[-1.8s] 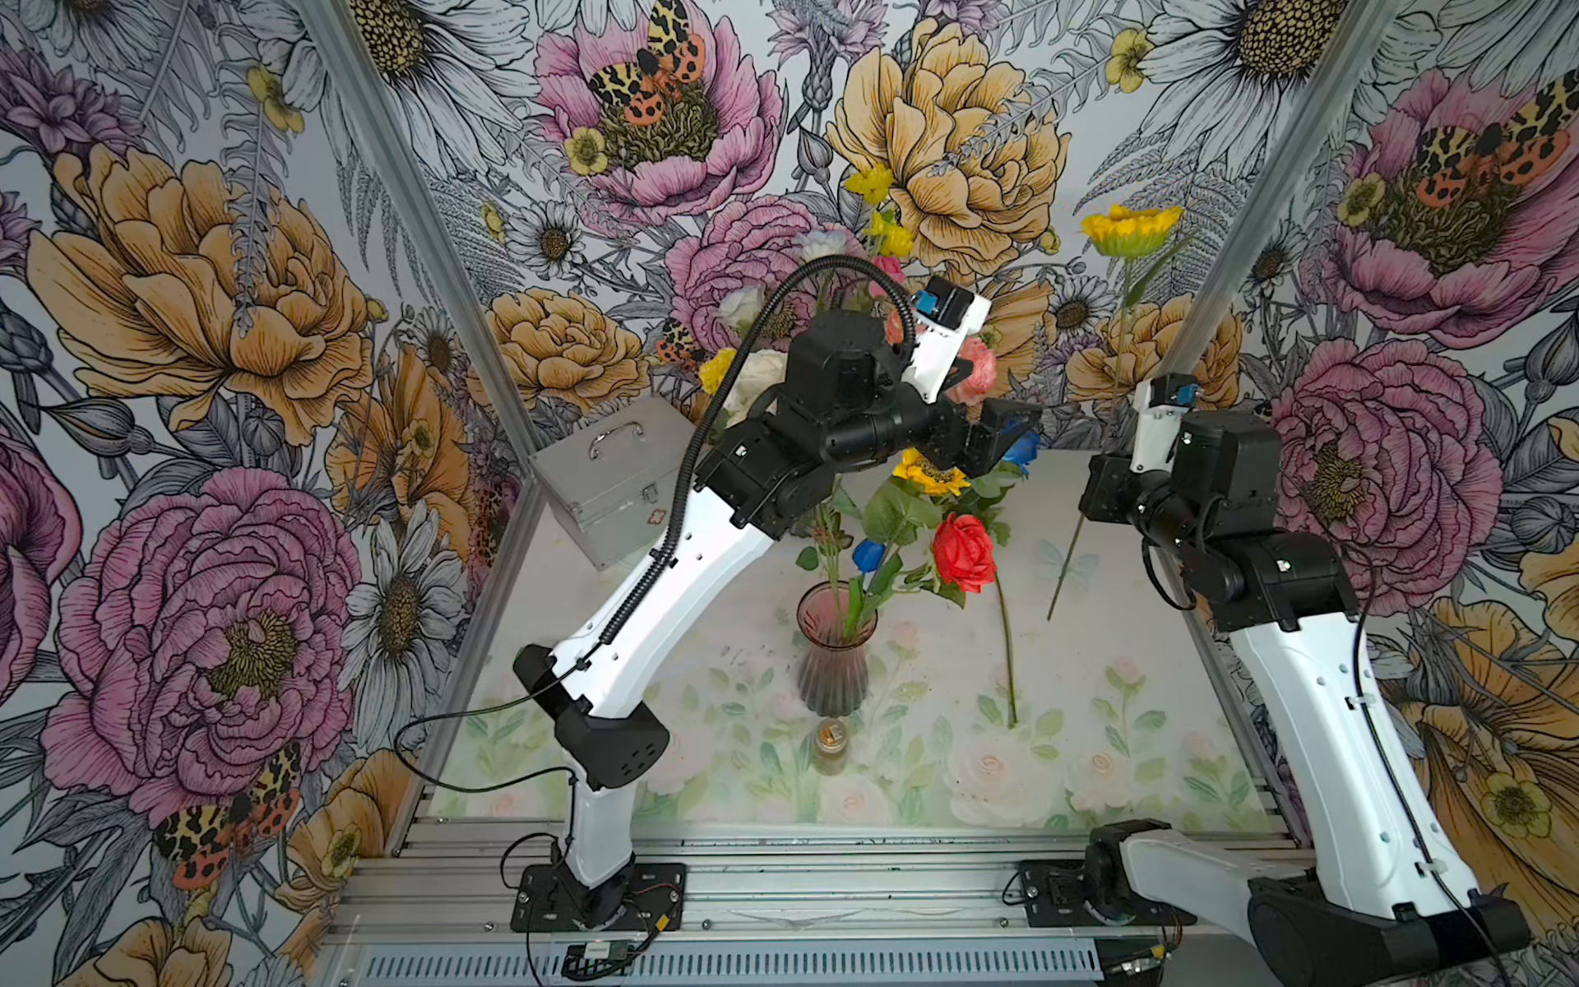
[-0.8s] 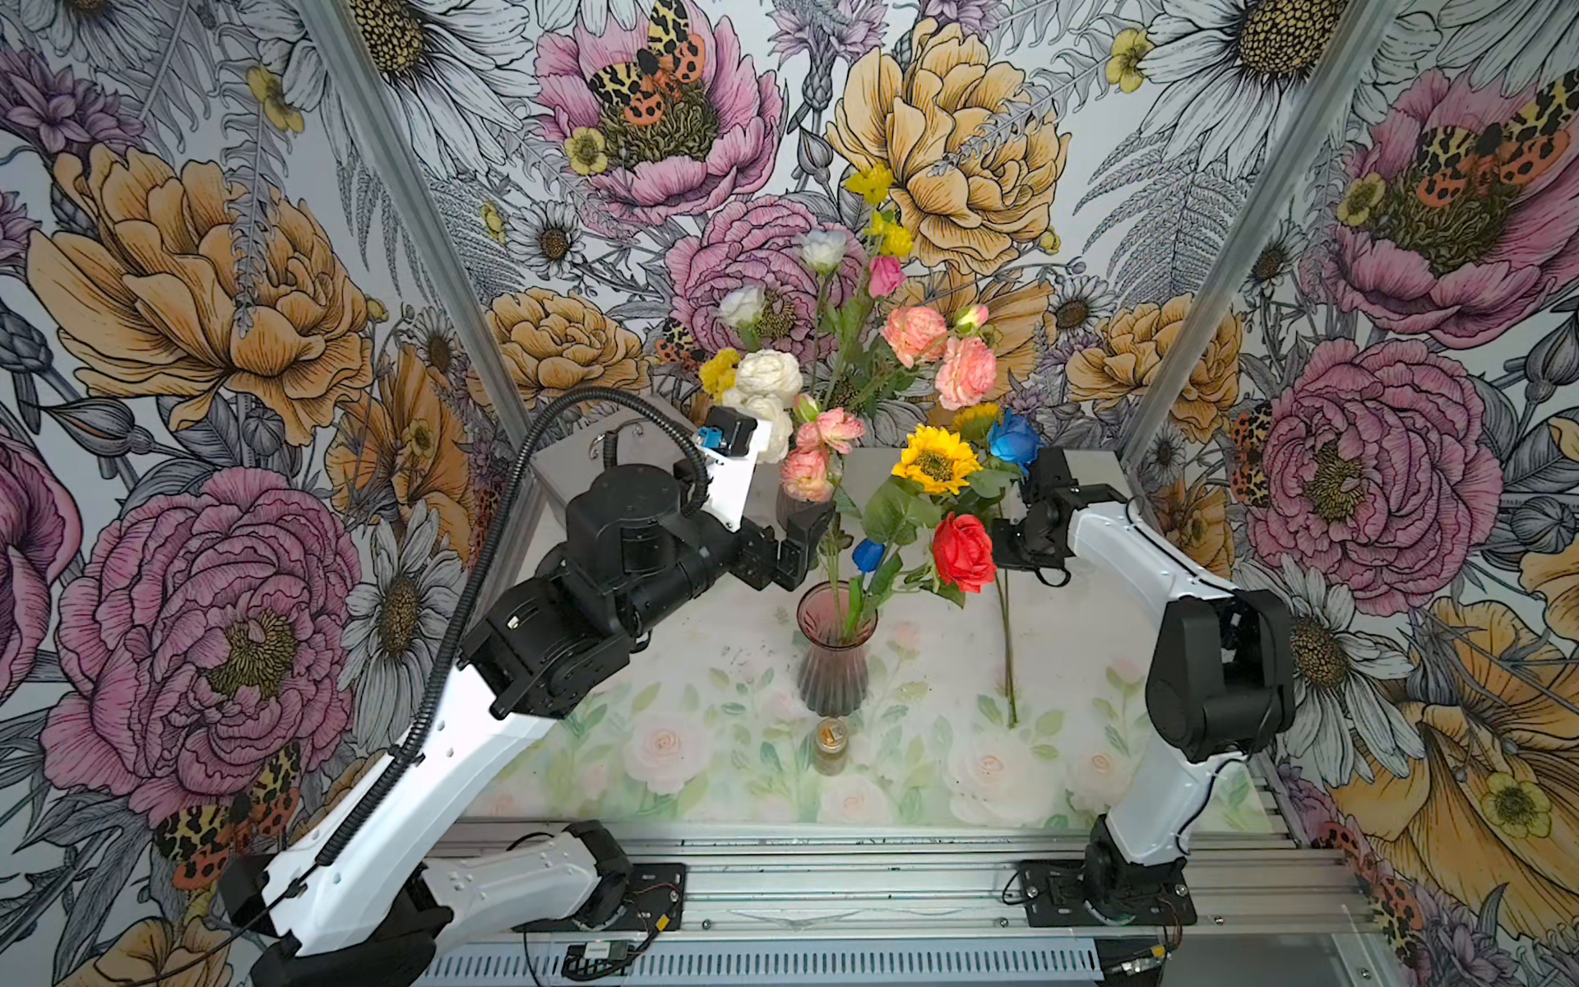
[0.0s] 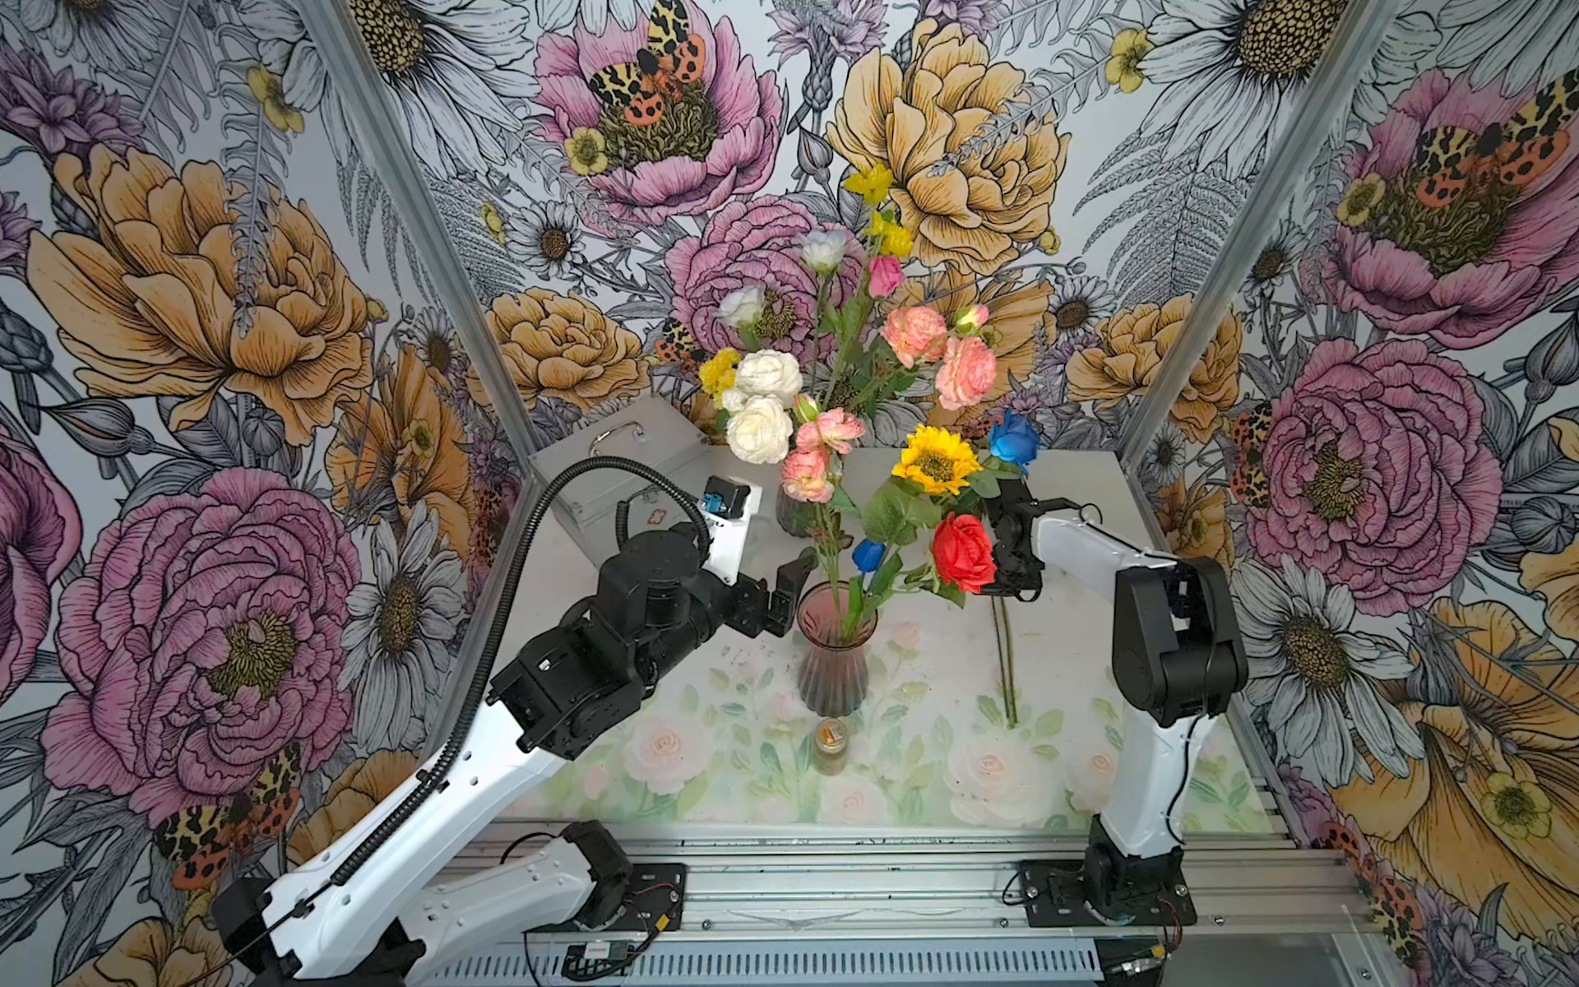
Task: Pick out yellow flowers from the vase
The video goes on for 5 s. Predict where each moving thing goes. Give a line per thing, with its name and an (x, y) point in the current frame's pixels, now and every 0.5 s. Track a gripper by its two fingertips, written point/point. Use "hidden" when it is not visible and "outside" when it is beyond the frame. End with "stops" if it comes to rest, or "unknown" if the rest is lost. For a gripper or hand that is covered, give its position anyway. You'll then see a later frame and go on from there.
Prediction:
robot's left gripper: (739, 528)/(811, 561) (755, 536)/(826, 575) (796, 540)/(863, 591) (840, 497)/(902, 540) (869, 497)/(923, 534) (890, 498)/(910, 510) (898, 501)/(901, 504) (898, 502)/(906, 506) (897, 501)/(916, 514) (912, 516)/(919, 521) (909, 509)/(912, 510)
robot's right gripper: (989, 589)/(993, 589) (981, 592)/(1000, 591) (974, 580)/(1023, 581) (992, 554)/(1057, 563) stops

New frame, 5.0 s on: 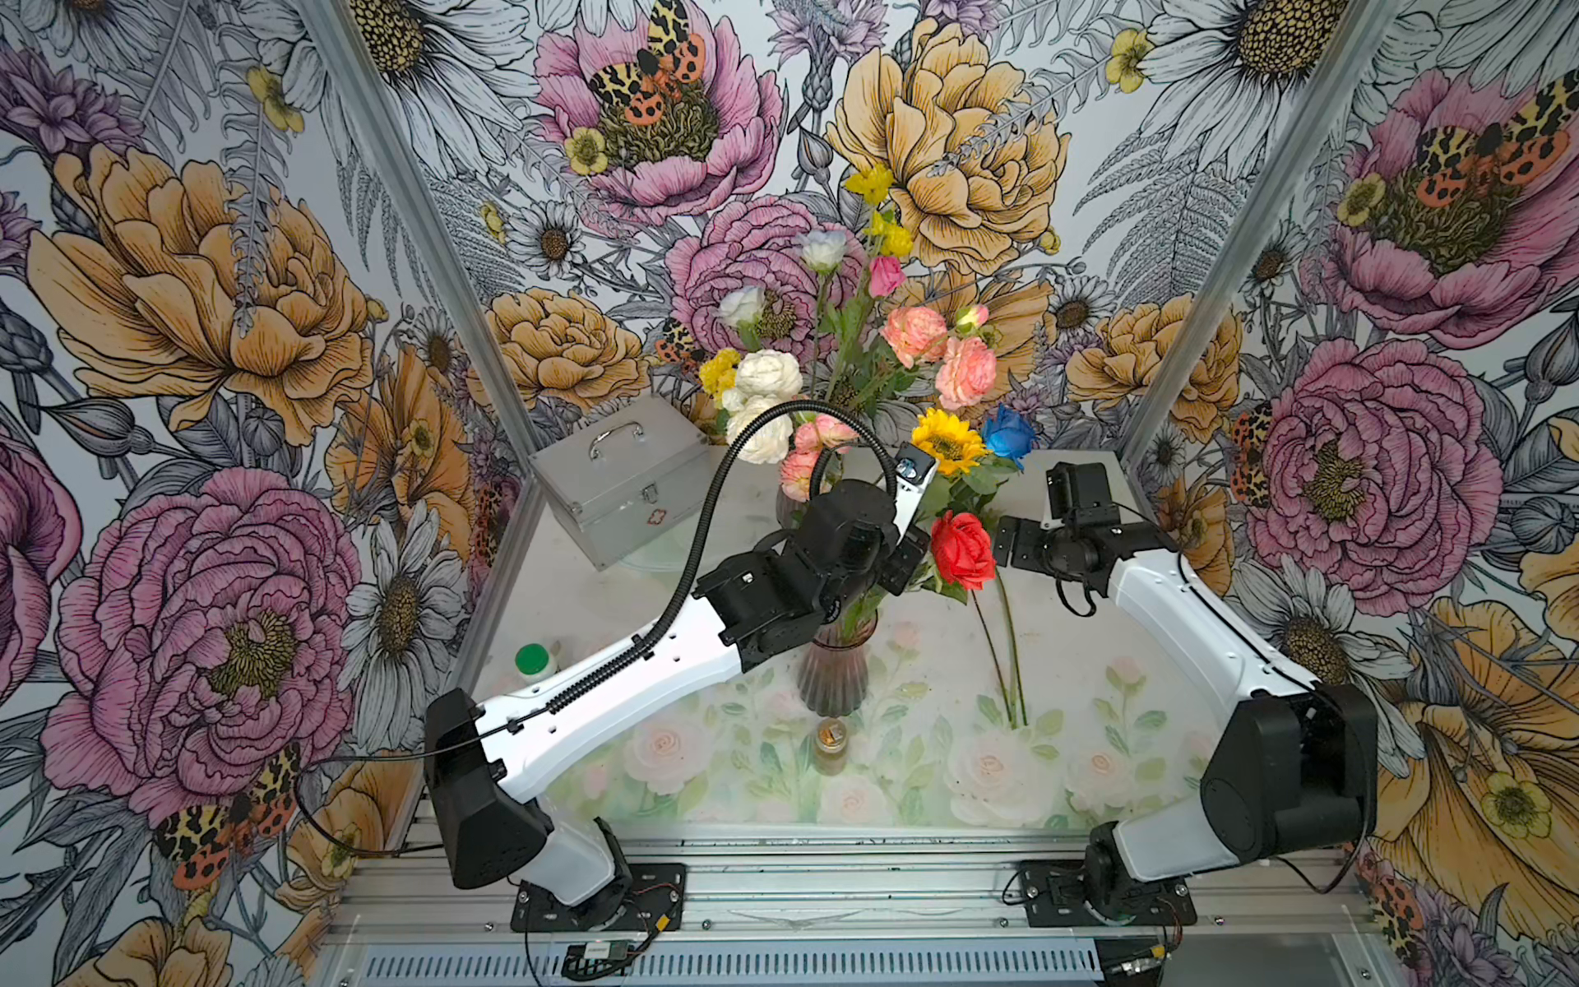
yellow sunflower with leaves: (908, 521) (906, 480) (875, 400) (807, 276) (795, 254) (836, 301) (881, 349) (911, 378) (931, 375) (1043, 350) (1123, 392)
robot's left gripper: (909, 509)/(912, 510) (900, 489)/(903, 491) (891, 387)/(895, 389) (805, 258)/(809, 259) (796, 225)/(800, 224) (833, 260)/(835, 259) (892, 315)/(895, 314) (904, 329)/(906, 328) (888, 347)/(950, 339) (847, 385)/(924, 408) (715, 447)/(797, 469)
robot's right gripper: (998, 543)/(1062, 556) (997, 544)/(1061, 557) (1005, 523)/(1070, 538) (1012, 513)/(1077, 528) (1056, 462)/(1125, 472) (985, 438)/(1040, 422) (923, 461)/(968, 440) (934, 454)/(945, 448) (941, 455)/(944, 453) (1038, 428)/(1042, 427) (1118, 447)/(1122, 447)

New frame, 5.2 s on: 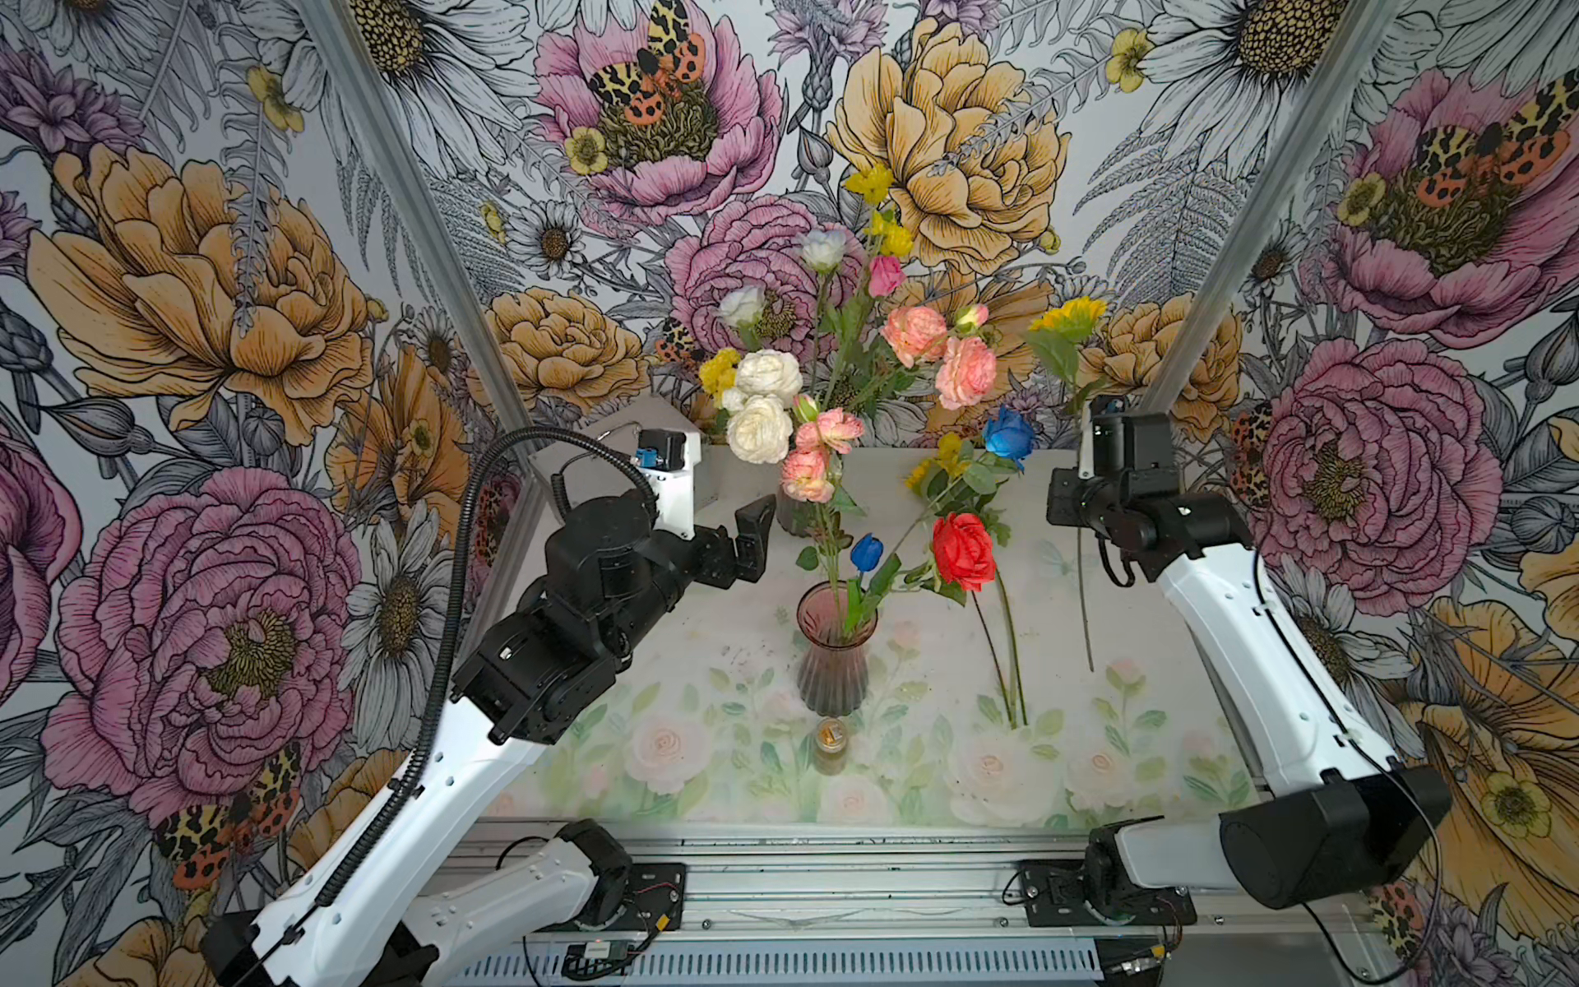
yellow sunflower with leaves: (1071, 449) (999, 518) (975, 548) stops
robot's left gripper: (694, 484)/(773, 500) (664, 546)/(738, 551) (666, 581)/(734, 580) (667, 581)/(735, 579) (668, 581)/(735, 579) (670, 582)/(736, 578) (670, 584)/(736, 580) (672, 613)/(732, 601) stops
robot's right gripper: (1072, 486)/(1075, 486) (1004, 540)/(1007, 541) (974, 570)/(977, 570) (973, 578)/(975, 578) (972, 581)/(982, 581) (964, 575)/(1004, 576) (945, 581)/(1007, 581) (903, 660)/(959, 652) (872, 695)/(920, 681) (853, 701)/(899, 684) (829, 700)/(873, 681)

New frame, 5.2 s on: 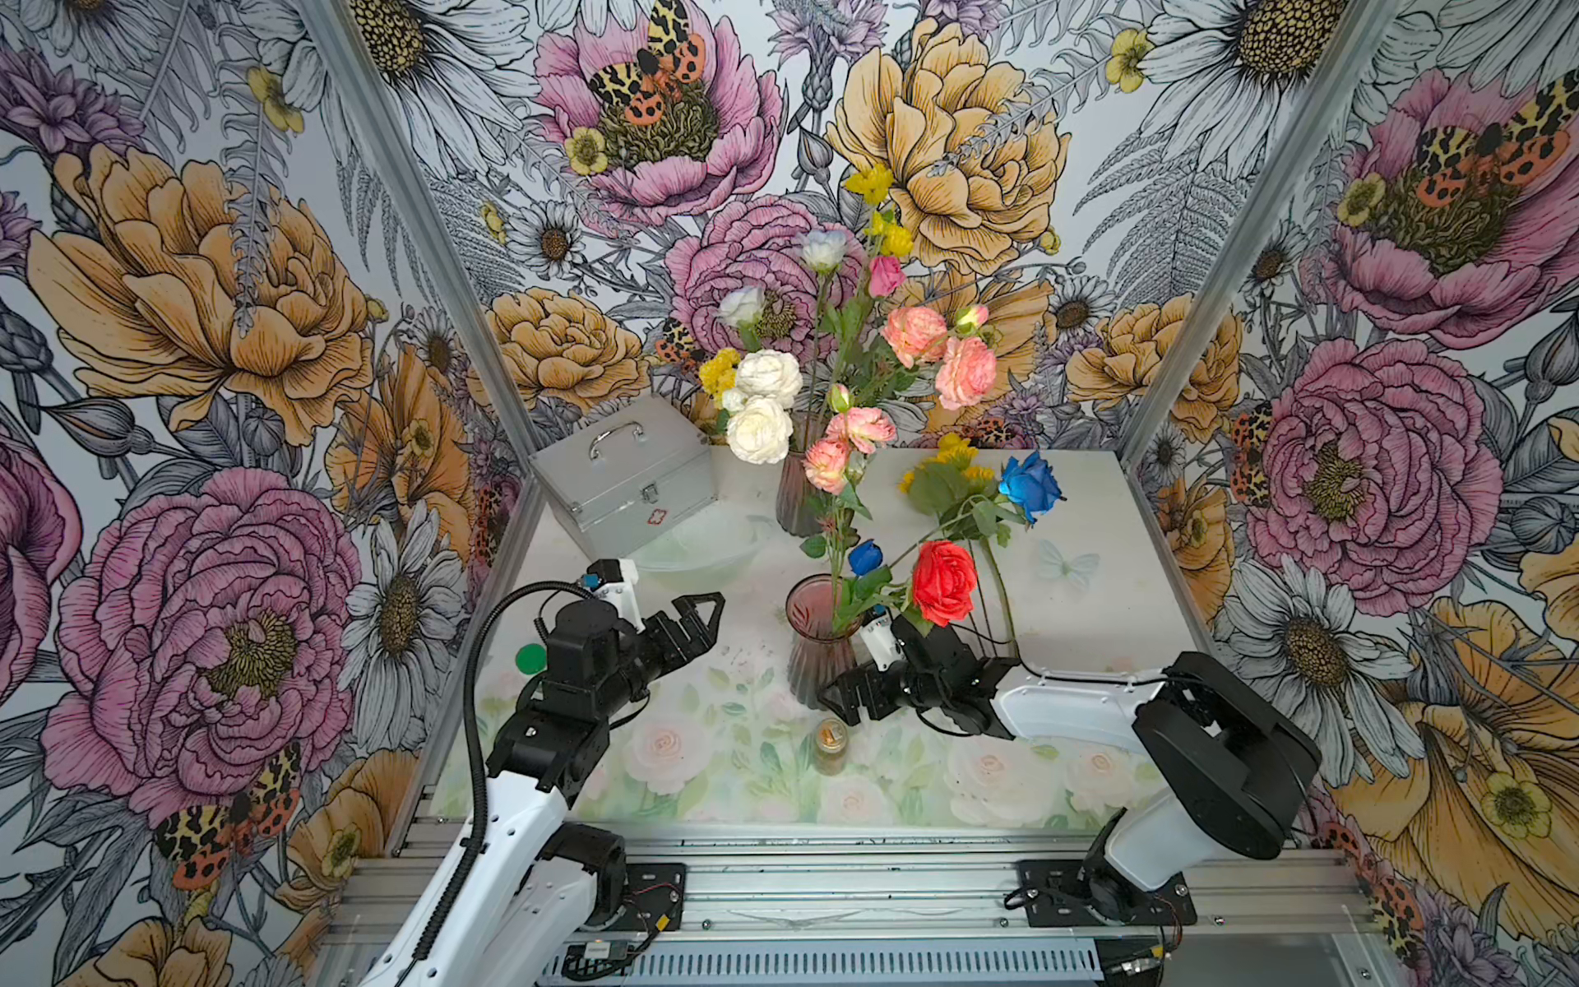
ribbed pink glass vase with roses: (824, 642) (801, 639) (771, 639) (745, 641) (725, 646) (707, 652) (690, 656) (674, 658) (661, 660) (652, 674) (653, 675)
robot's left gripper: (675, 623)/(720, 599) (666, 630)/(708, 600) (670, 653)/(705, 612) (672, 660)/(707, 617) (664, 665)/(698, 621) (649, 675)/(680, 627) (630, 690)/(661, 638) (611, 700)/(641, 644) (600, 701)/(630, 643) stops
robot's right gripper: (818, 696)/(861, 674) (799, 693)/(842, 668) (773, 692)/(814, 664) (751, 689)/(791, 658) (732, 698)/(773, 661) (719, 704)/(759, 665) (705, 708)/(746, 668) (694, 711)/(735, 668) (686, 708)/(727, 663) stops

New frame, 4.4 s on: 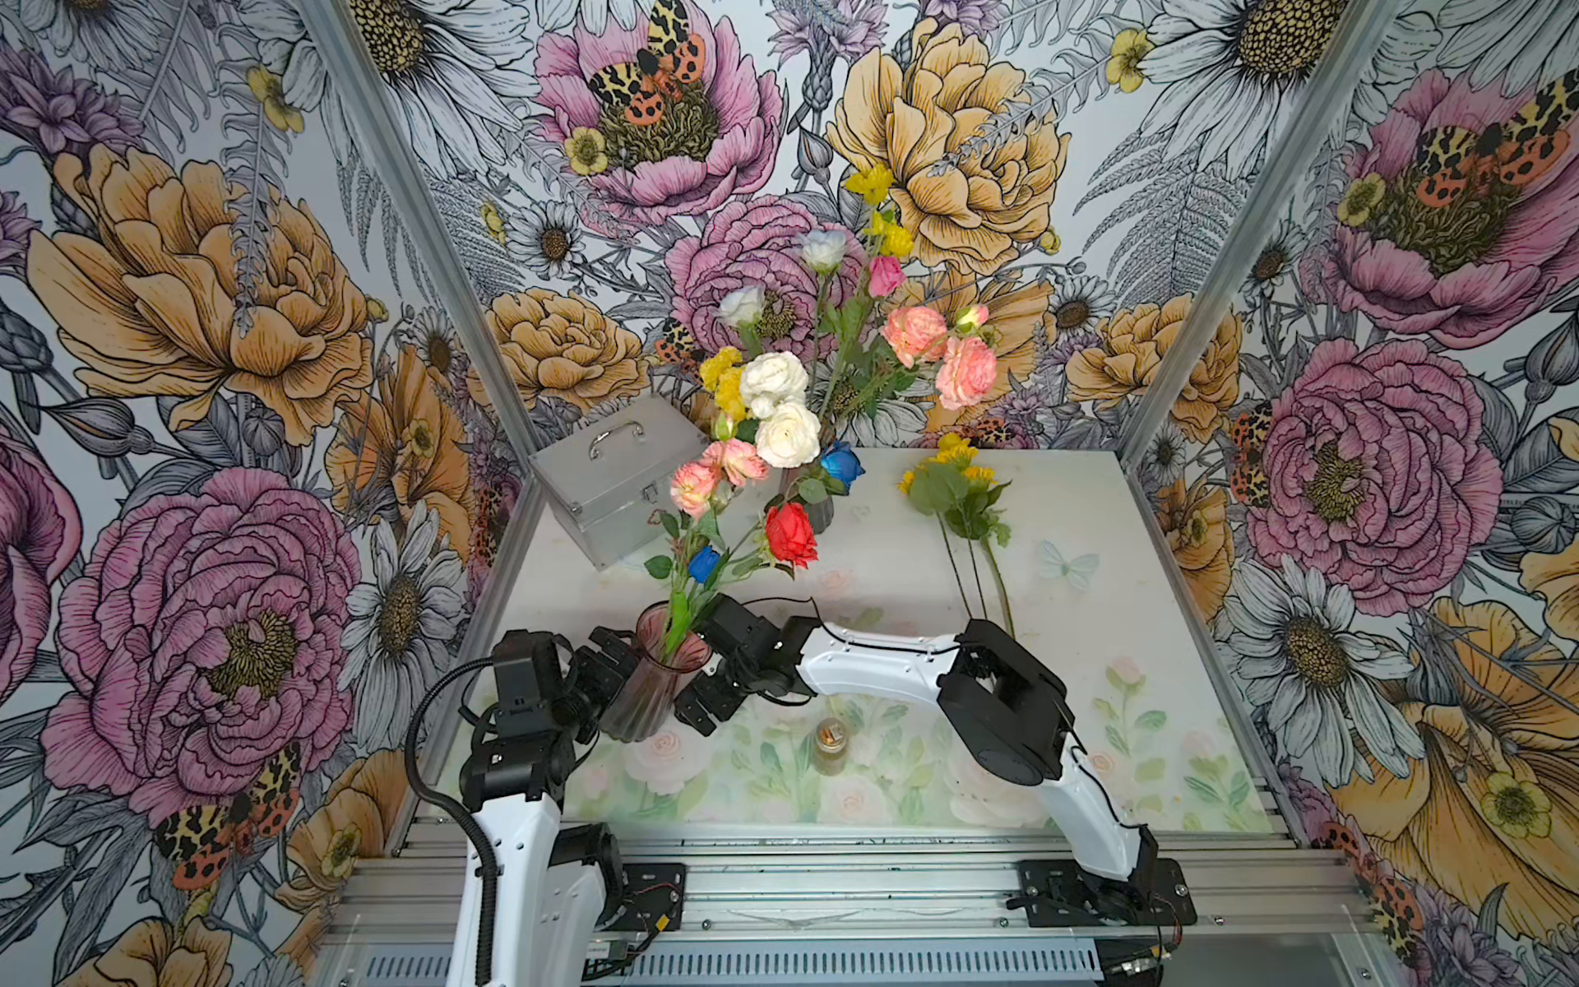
ribbed pink glass vase with roses: (651, 674) (652, 675) (654, 676) (655, 682) (656, 690) (653, 695) (651, 692) (649, 689) (640, 695) (631, 700) (620, 704)
robot's left gripper: (602, 692)/(636, 637) (602, 691)/(636, 637) (606, 693)/(638, 638) (608, 694)/(639, 639) (611, 693)/(641, 638) (613, 686)/(642, 631) (617, 679)/(645, 624) (614, 669)/(645, 615) (604, 662)/(636, 607) (601, 650)/(635, 598) (591, 646)/(624, 593)

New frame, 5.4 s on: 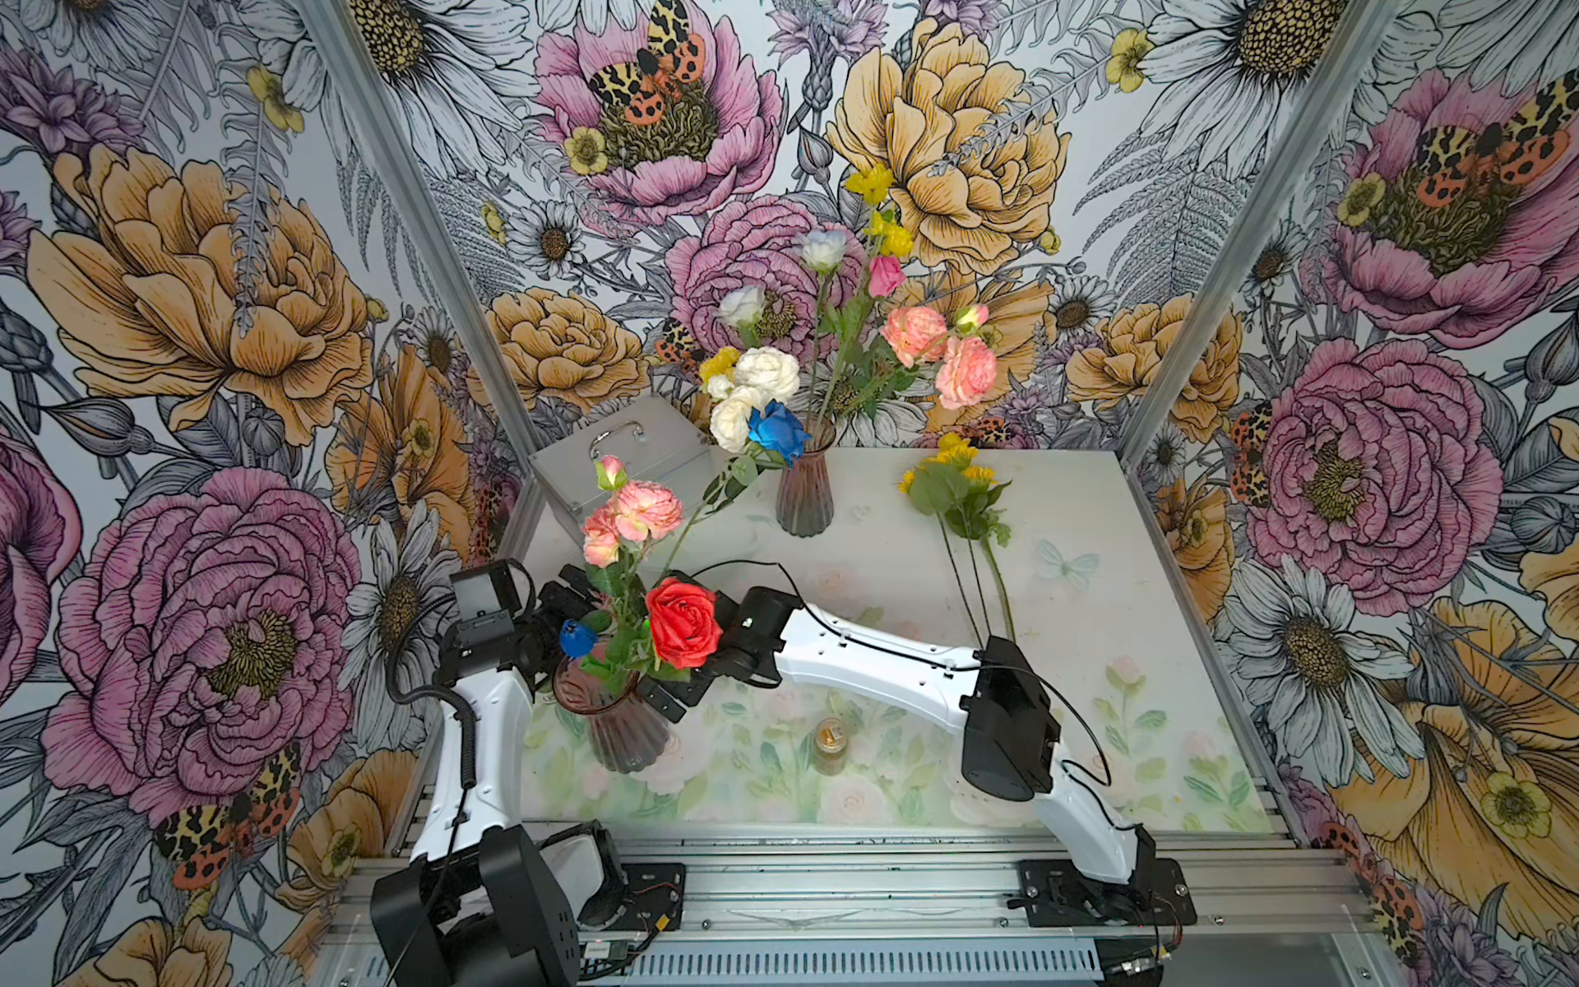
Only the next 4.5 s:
ribbed pink glass vase with roses: (612, 706) (609, 706) (609, 706) (609, 706) (609, 706) (609, 705) (606, 701) (601, 693) (602, 671) (609, 634)
robot's left gripper: (576, 635)/(607, 581) (557, 596)/(589, 543) (528, 569)/(565, 518) (511, 551)/(545, 501) (497, 549)/(522, 496) (471, 552)/(480, 494) (472, 552)/(479, 493) (463, 548)/(468, 488) (456, 548)/(461, 488) (440, 547)/(444, 486)
robot's right gripper: (648, 698)/(690, 640) (645, 697)/(687, 639) (667, 707)/(708, 649) (710, 714)/(753, 660) (683, 768)/(725, 709) (637, 782)/(685, 722) (616, 760)/(669, 707) (615, 740)/(670, 693) (616, 716)/(672, 676) (626, 675)/(682, 643)

